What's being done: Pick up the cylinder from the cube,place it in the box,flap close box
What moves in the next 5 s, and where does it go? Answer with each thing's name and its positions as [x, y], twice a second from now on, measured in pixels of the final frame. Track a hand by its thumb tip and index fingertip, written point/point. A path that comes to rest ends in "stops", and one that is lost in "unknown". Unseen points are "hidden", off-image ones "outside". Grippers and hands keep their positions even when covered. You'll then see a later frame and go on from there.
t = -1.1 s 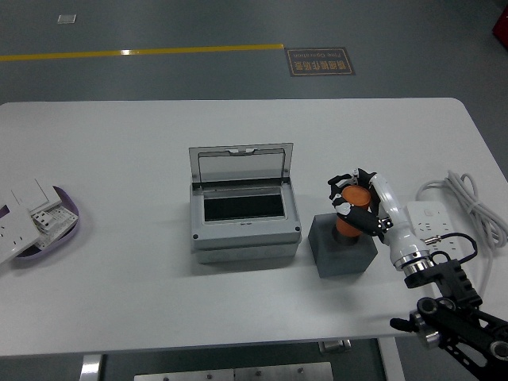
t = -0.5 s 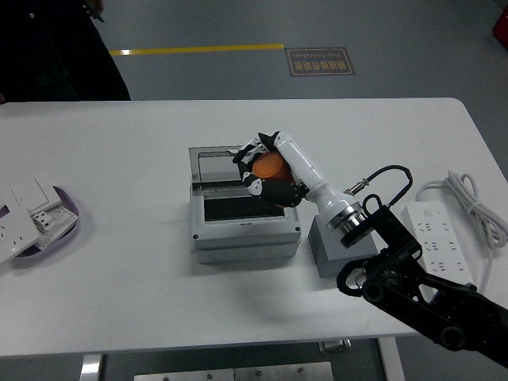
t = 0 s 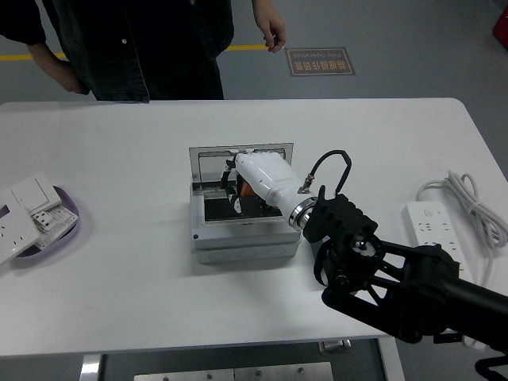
orange cylinder: [253, 191] [248, 202] [230, 207] [217, 214] [216, 214] [224, 213] [239, 213] [257, 212] [270, 210] [277, 210] [277, 210]
transparent hinged box flap: [241, 164] [241, 164] [242, 165] [241, 166] [240, 167] [241, 177] [243, 204] stops
white and black robot hand: [234, 203]/[223, 187] [229, 210]/[221, 196] [218, 204]/[212, 187] [216, 184]/[214, 163] [223, 151]/[223, 133] [233, 177]/[232, 158] [245, 202]/[242, 183] [286, 173]/[284, 155] [386, 133]/[381, 106] [467, 106]/[471, 80] [488, 109]/[494, 81]
human hand on the left: [87, 87]/[84, 94] [178, 120]/[169, 149] [217, 145]/[190, 184] [216, 146]/[190, 184] [214, 148]/[190, 185] [214, 148]/[188, 185] [177, 127]/[145, 159] [54, 39]/[21, 64] outside outside outside
human hand on the right: [270, 48]/[275, 52] [271, 129]/[293, 155] [272, 145]/[294, 181] [269, 146]/[295, 181] [269, 147]/[294, 187] [274, 148]/[297, 186] [257, 143]/[281, 166] [168, 94]/[171, 105] outside outside outside

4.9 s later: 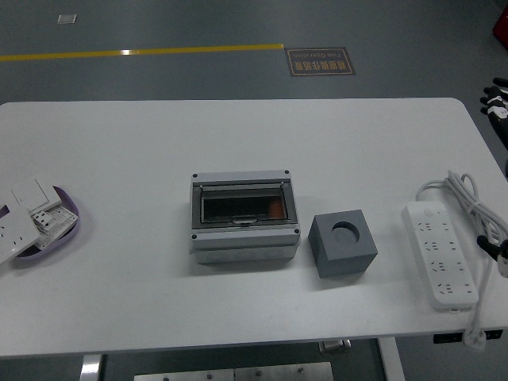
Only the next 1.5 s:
white and black robot hand: [488, 108]/[494, 80] [490, 113]/[495, 86] [488, 112]/[494, 84] [469, 105]/[472, 74]

